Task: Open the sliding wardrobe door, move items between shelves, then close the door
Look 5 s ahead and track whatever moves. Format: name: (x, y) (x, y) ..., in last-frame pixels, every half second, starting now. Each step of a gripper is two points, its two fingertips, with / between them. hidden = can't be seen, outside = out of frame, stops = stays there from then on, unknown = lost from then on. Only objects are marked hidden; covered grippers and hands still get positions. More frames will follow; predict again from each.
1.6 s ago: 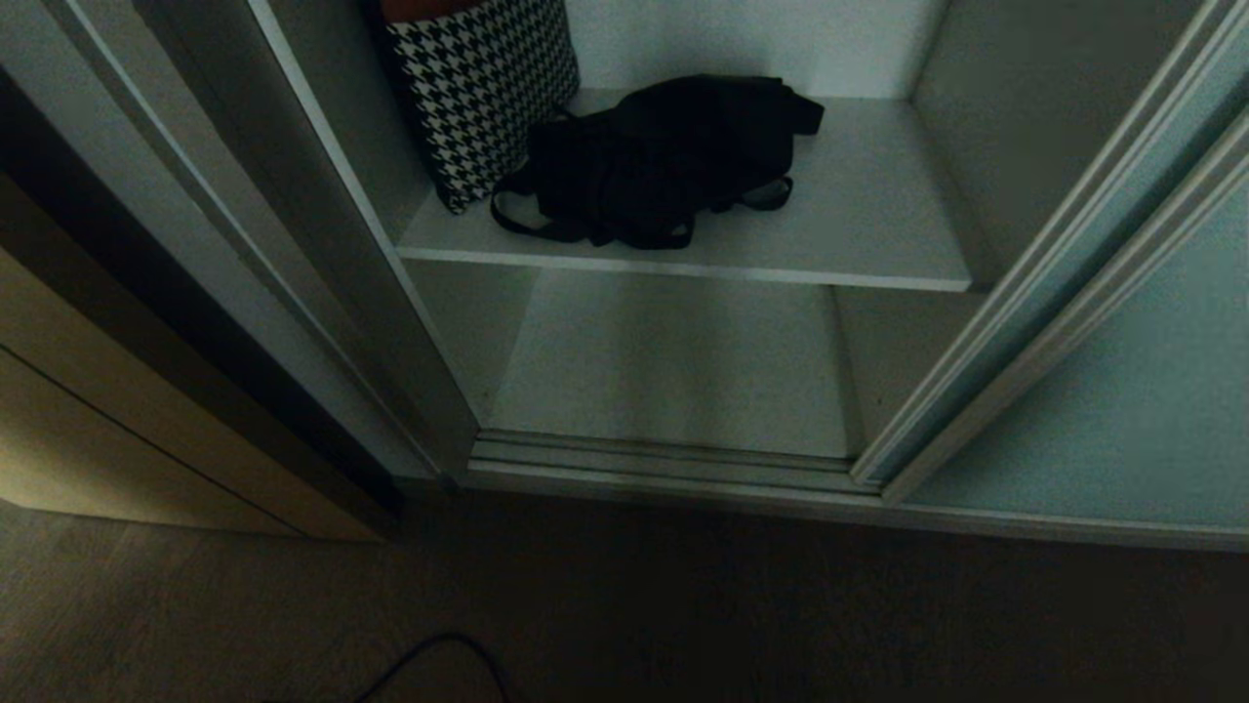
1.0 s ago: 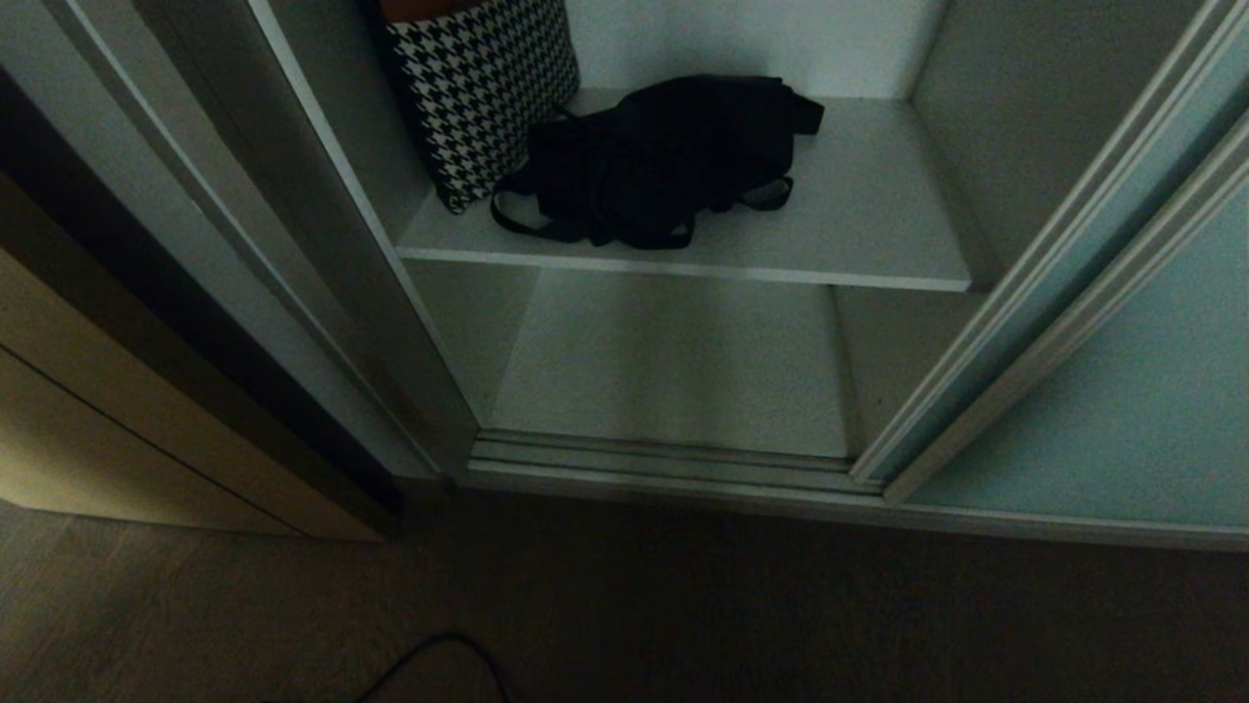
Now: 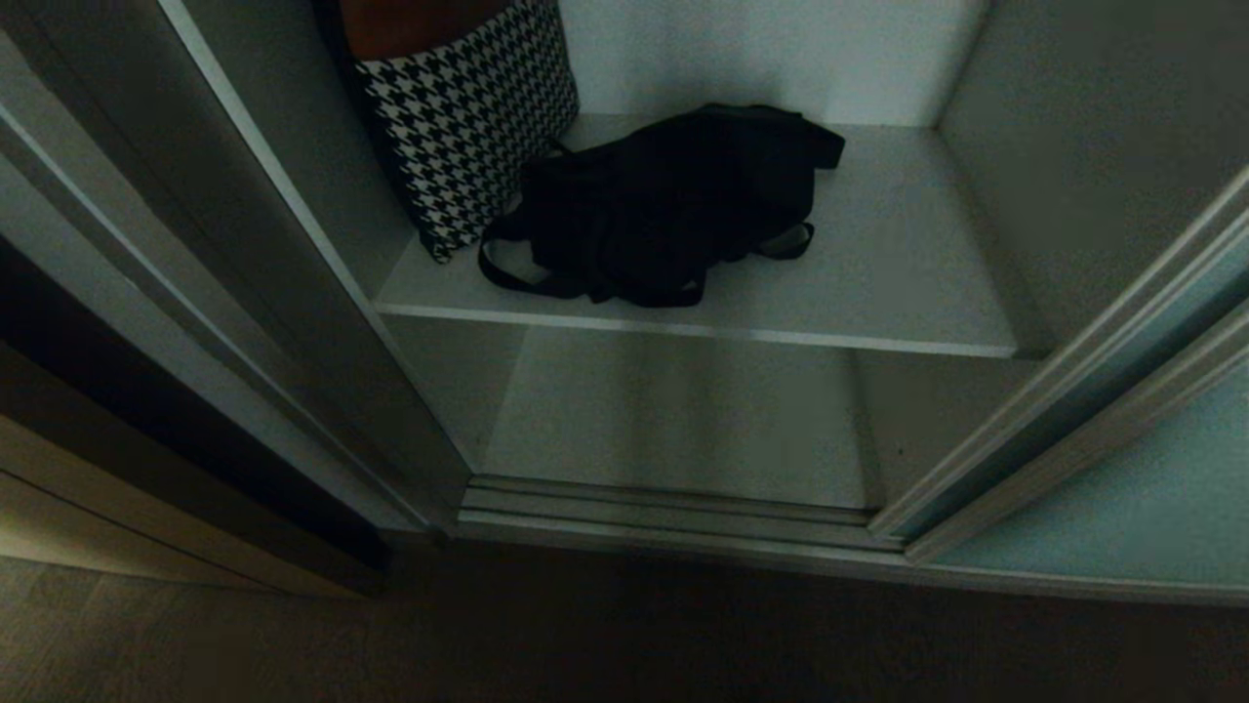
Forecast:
left gripper: outside outside outside outside outside (621, 240)/(582, 268) (636, 234)/(589, 287) (629, 193)/(581, 249) (634, 189)/(595, 234) (633, 178)/(620, 197) (637, 181)/(629, 194)

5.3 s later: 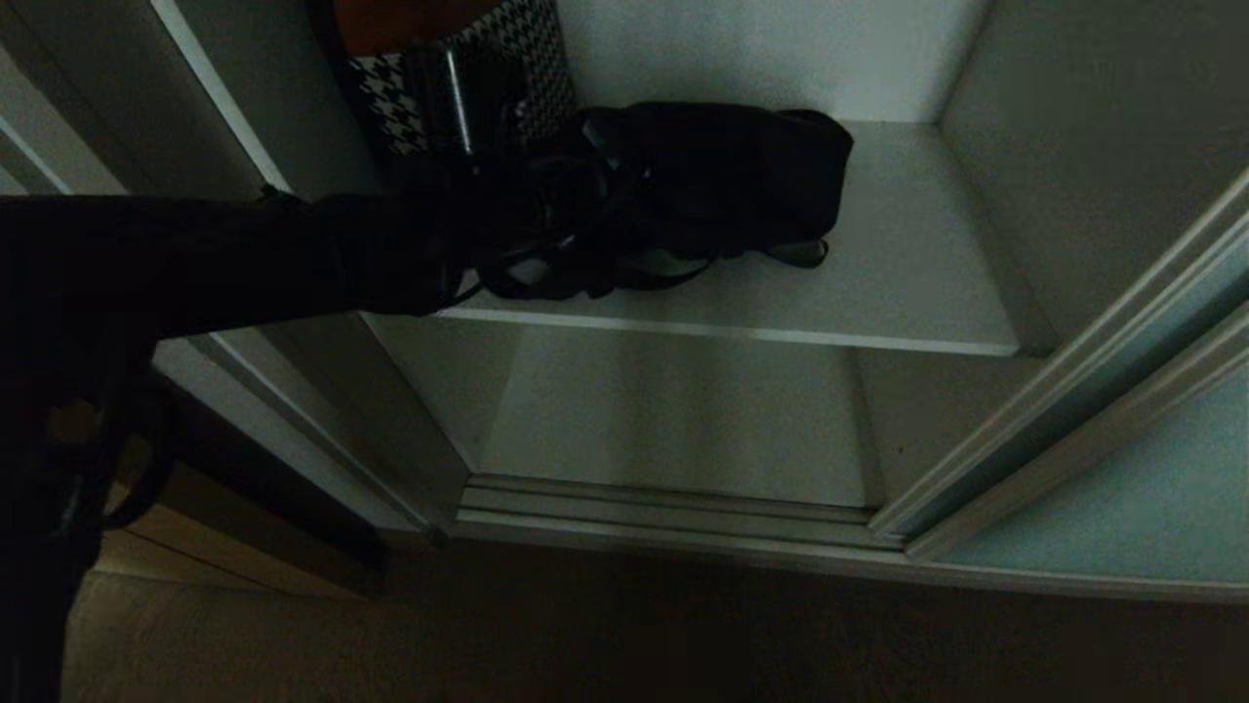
black fabric bag: (673, 193) (643, 188) (520, 209) (350, 277) (246, 344) (197, 422) (183, 506) (164, 562) (163, 567) (166, 553) (166, 566)
left gripper: (648, 164)/(640, 178) (621, 79)/(615, 96) (543, 20)/(537, 39) outside outside outside outside outside outside outside outside

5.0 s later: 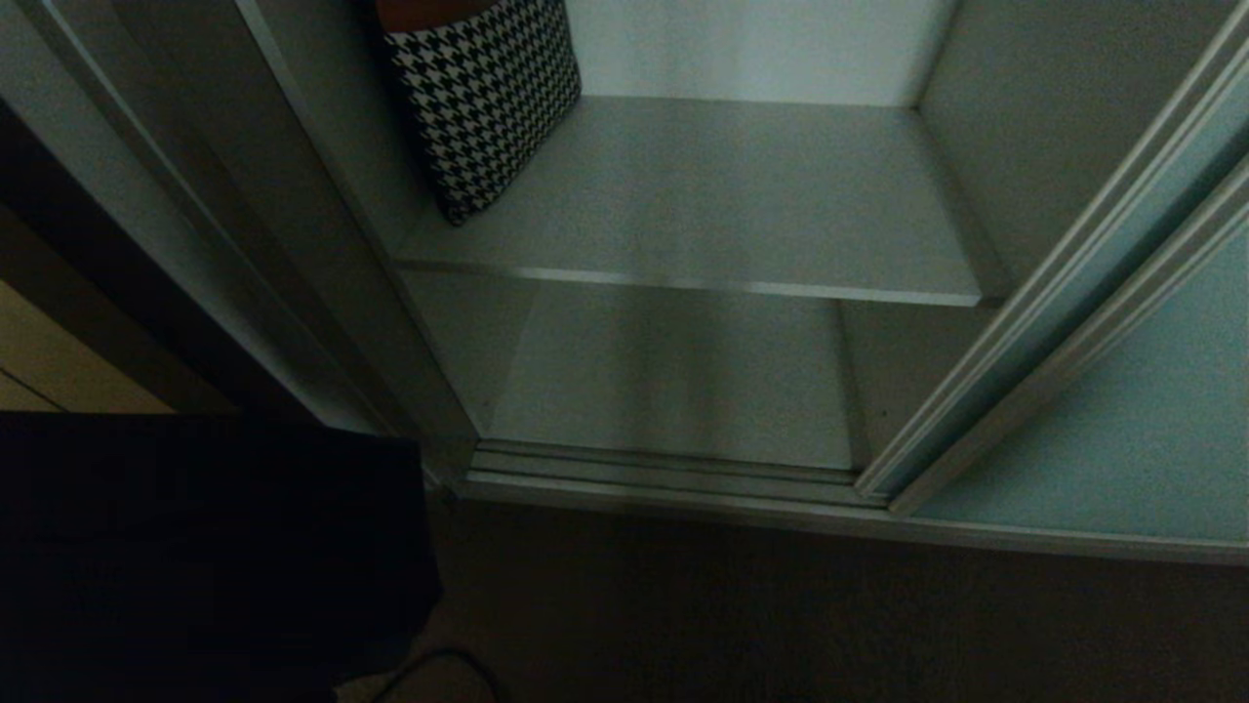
black fabric bag: (166, 566) (177, 578) (195, 601) (212, 612) (228, 623) (245, 616) (261, 607) (283, 646) (312, 668) (334, 663) (373, 644)
left gripper: outside outside outside outside outside outside outside outside outside (92, 558)/(68, 701) (208, 512)/(194, 701)

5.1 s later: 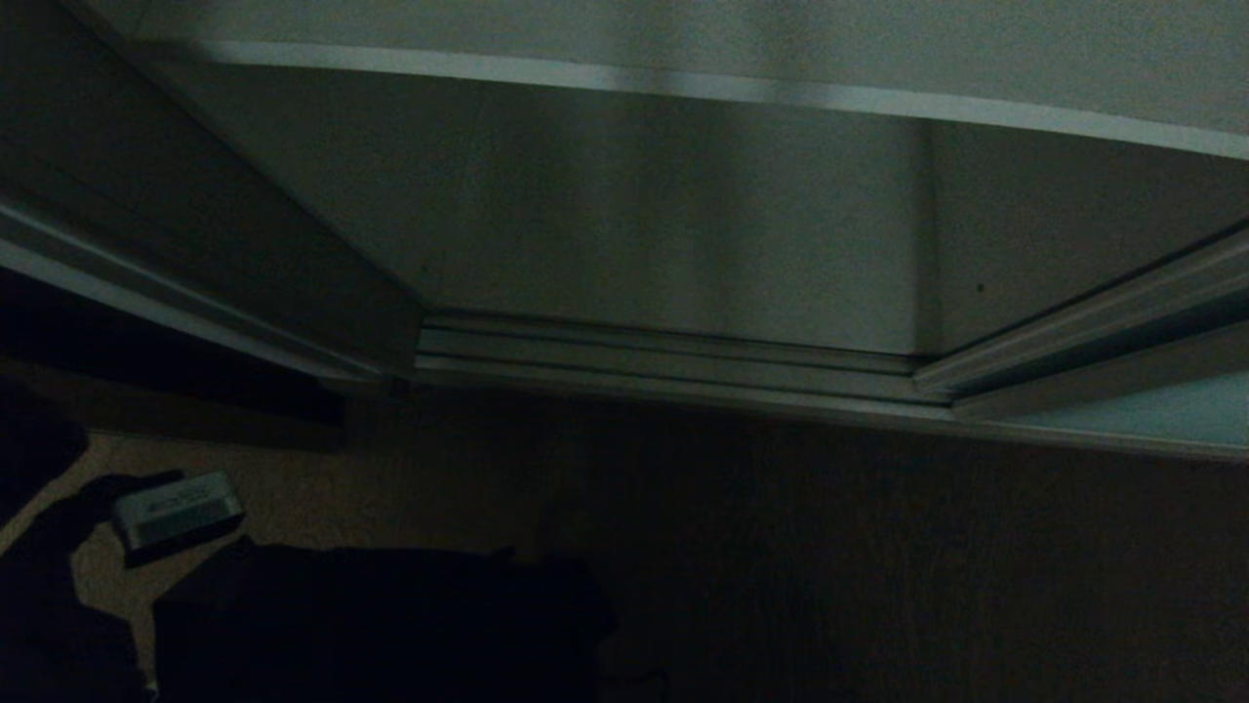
black fabric bag: (381, 641) (478, 587) (539, 481) (592, 423) (605, 363) (545, 303) (567, 323) (594, 350) (607, 358) (576, 318) (552, 284)
left gripper: (236, 500)/(224, 701) (396, 381)/(447, 589) (488, 304)/(567, 434) (548, 260)/(607, 332) (566, 234)/(574, 250) (493, 183)/(497, 199) (525, 205)/(527, 221) (564, 232)/(564, 248) (582, 241)/(579, 257) (538, 200)/(533, 218) (499, 169)/(495, 189)

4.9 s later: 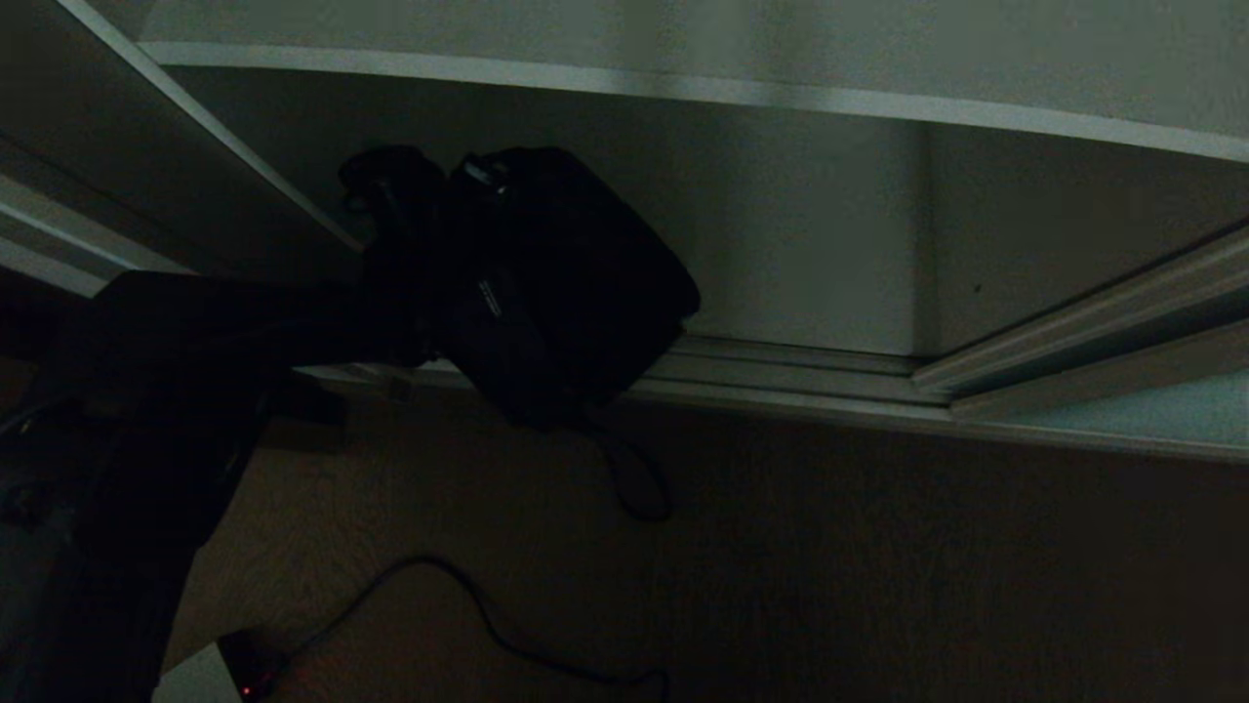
black fabric bag: (554, 289) (538, 272) (523, 267) (526, 267) (534, 270) (539, 285) (540, 303) (533, 305) stops
left gripper: (505, 170)/(500, 189) (475, 163)/(481, 189) (463, 155)/(481, 198) (486, 157)/(507, 214) (513, 161)/(536, 228) (527, 177)/(553, 243) (529, 196)/(558, 254) (520, 197)/(549, 251) (511, 199)/(540, 247) stops

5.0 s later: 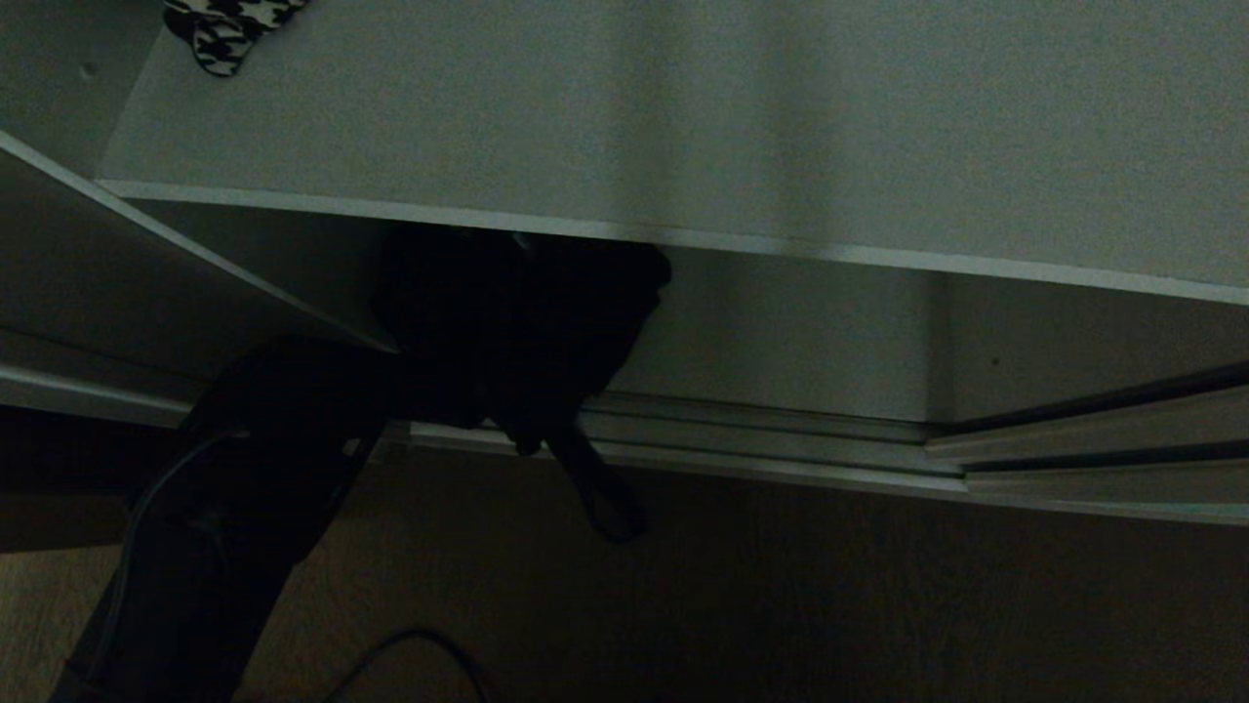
left gripper: (511, 199)/(541, 246) (508, 197)/(537, 244) (507, 197)/(537, 244) (506, 197)/(536, 244) (497, 197)/(532, 244) (518, 196)/(556, 245) (554, 197)/(597, 249) (571, 201)/(616, 255) (594, 208)/(645, 261) (605, 216)/(657, 274) (594, 241)/(647, 306)

